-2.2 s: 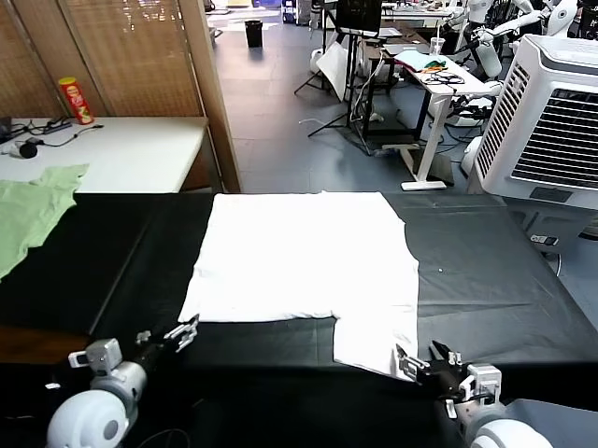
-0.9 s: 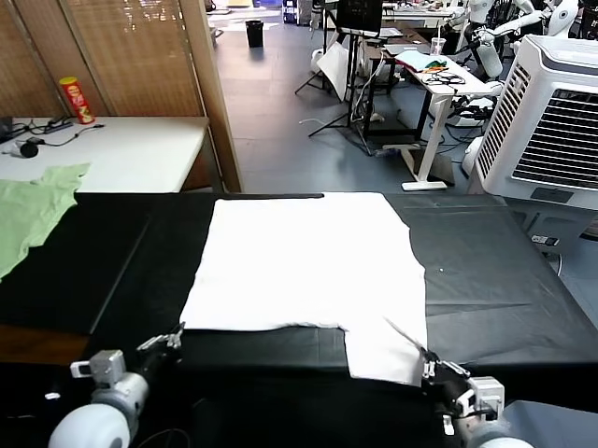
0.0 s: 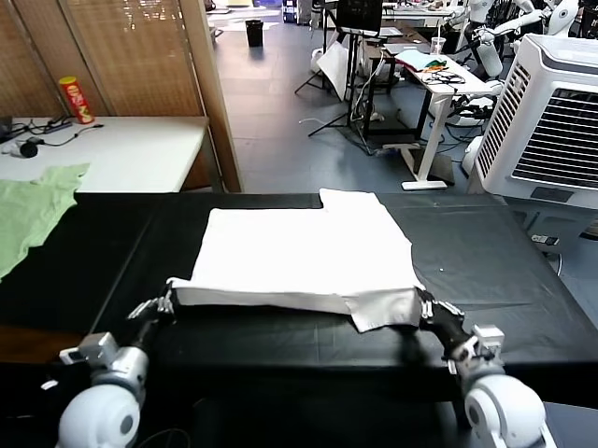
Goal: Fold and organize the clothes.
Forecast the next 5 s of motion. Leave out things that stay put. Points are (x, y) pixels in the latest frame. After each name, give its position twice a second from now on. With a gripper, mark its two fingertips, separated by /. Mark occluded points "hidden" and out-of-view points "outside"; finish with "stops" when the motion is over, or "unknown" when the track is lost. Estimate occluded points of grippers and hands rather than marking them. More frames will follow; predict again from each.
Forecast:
white T-shirt with logo: (307, 259) (307, 255) (307, 254) (307, 254) (307, 255) (304, 261) (301, 276) (299, 291) stops
robot's left gripper: (173, 281)/(176, 280) (180, 264)/(182, 264) (164, 269)/(191, 266) (169, 293)/(202, 289) (183, 296)/(197, 295) (180, 303)/(183, 303) (170, 334)/(173, 334) (157, 347)/(160, 347) (126, 337)/(166, 338) (140, 249)/(176, 247) (174, 239)/(204, 237)
robot's right gripper: (413, 274)/(410, 275) (400, 254)/(396, 255) (421, 280)/(389, 285) (418, 298)/(393, 302) (409, 300)/(405, 301) (423, 303)/(420, 303) (428, 329)/(425, 329) (433, 344)/(419, 345) (453, 302)/(415, 306) (418, 226)/(387, 228) (392, 217)/(365, 217)

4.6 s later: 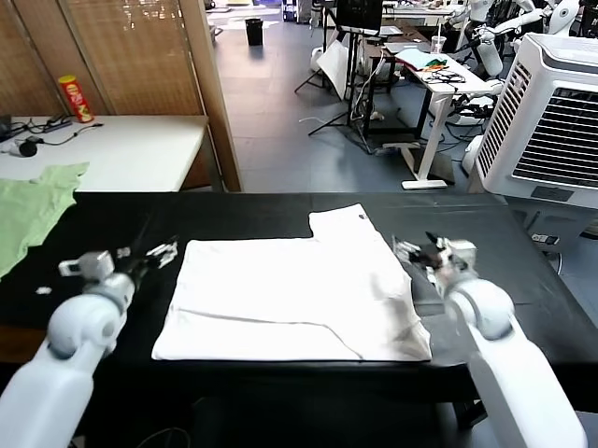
white T-shirt with logo: (297, 295) (297, 295) (297, 294) (297, 292) (293, 294) (293, 305) (294, 312) stops
robot's left gripper: (147, 242)/(182, 239) (175, 242)/(205, 240) (192, 246)/(202, 245) (195, 243)/(197, 242) (184, 241)/(187, 241) (177, 271)/(180, 272) (174, 301)/(177, 302) (161, 315)/(181, 319) (159, 285)/(192, 283) (166, 289)/(193, 285) (181, 280)/(184, 280)
robot's right gripper: (411, 220)/(381, 222) (388, 219)/(361, 219) (374, 228)/(359, 227) (371, 211)/(369, 211) (390, 238)/(387, 238) (396, 271)/(393, 272) (394, 292)/(392, 293) (422, 285)/(393, 291) (421, 262)/(390, 265) (393, 262)/(379, 263) (399, 263)/(397, 263)

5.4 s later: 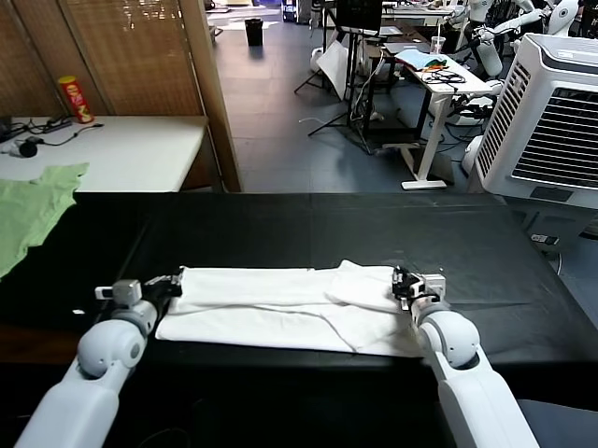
white T-shirt with logo: (295, 308) (295, 308) (295, 308) (295, 308) (272, 306) (243, 304) (253, 305) (265, 306) stops
robot's left gripper: (185, 270)/(188, 270) (154, 270)/(186, 269) (163, 300)/(196, 298) (183, 305)/(190, 304) (149, 287)/(152, 288) (129, 284)/(133, 285) (252, 286)/(255, 286) (296, 292)/(299, 293) (304, 291)/(326, 292) (230, 273)/(264, 278) (202, 277)/(237, 279)
robot's right gripper: (403, 267)/(393, 267) (424, 264)/(390, 266) (426, 264)/(392, 266) (426, 263)/(391, 265) (429, 263)/(395, 264) (427, 267)/(392, 269) (430, 272)/(396, 274) (426, 273)/(392, 275) (397, 262)/(364, 268) (334, 272)/(304, 289) (347, 279)/(316, 293)

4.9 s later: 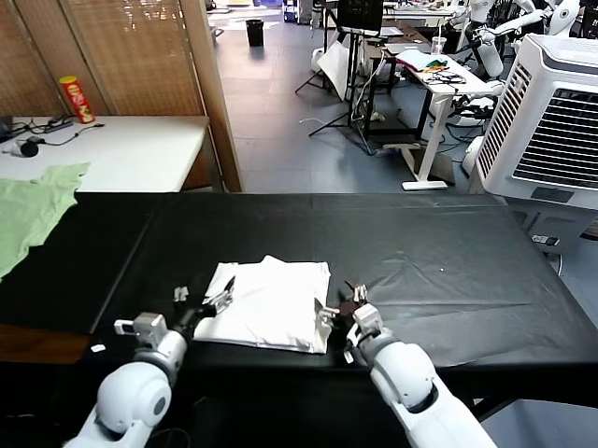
white T-shirt with logo: (265, 306) (265, 306) (265, 306) (251, 304) (179, 292) (143, 276) (209, 298) (240, 309) (240, 309) (240, 303) (287, 290)
robot's left gripper: (206, 276)/(240, 279) (199, 284)/(228, 280) (206, 300)/(227, 292) (204, 295)/(207, 294) (141, 271)/(144, 271) (128, 242)/(132, 243) (247, 283)/(250, 283) (255, 274)/(283, 284) (233, 272)/(269, 282) (222, 273)/(259, 282) (214, 271)/(251, 279)
robot's right gripper: (345, 282)/(315, 297) (359, 268)/(325, 277) (365, 261)/(331, 270) (376, 260)/(341, 269) (388, 260)/(352, 269) (387, 263)/(352, 272) (374, 274)/(339, 283) (341, 293)/(310, 299) (306, 310)/(276, 312) (283, 313)/(274, 314) (325, 276)/(323, 276)

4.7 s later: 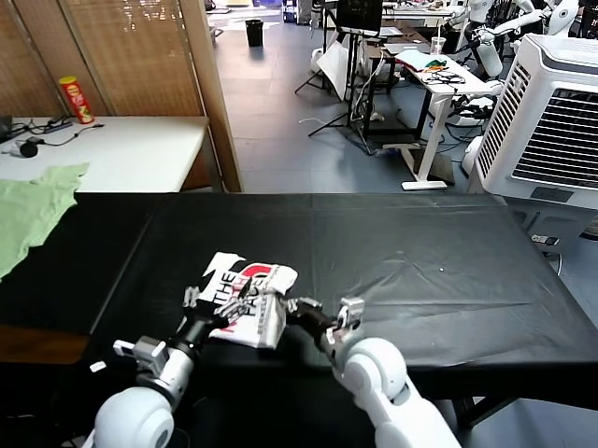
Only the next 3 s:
white T-shirt with logo: (240, 299) (318, 285) (367, 276) stops
robot's left gripper: (219, 274)/(256, 282) (214, 269)/(251, 277) (216, 273)/(253, 280) (202, 277)/(239, 282) (185, 298)/(224, 301) (176, 308)/(215, 309) (178, 310)/(217, 313)
robot's right gripper: (278, 296)/(275, 297) (384, 276)/(382, 277) (427, 264)/(419, 266) (443, 259)/(407, 264) (446, 293)/(407, 298) (415, 298)/(381, 305) (432, 303)/(395, 306)

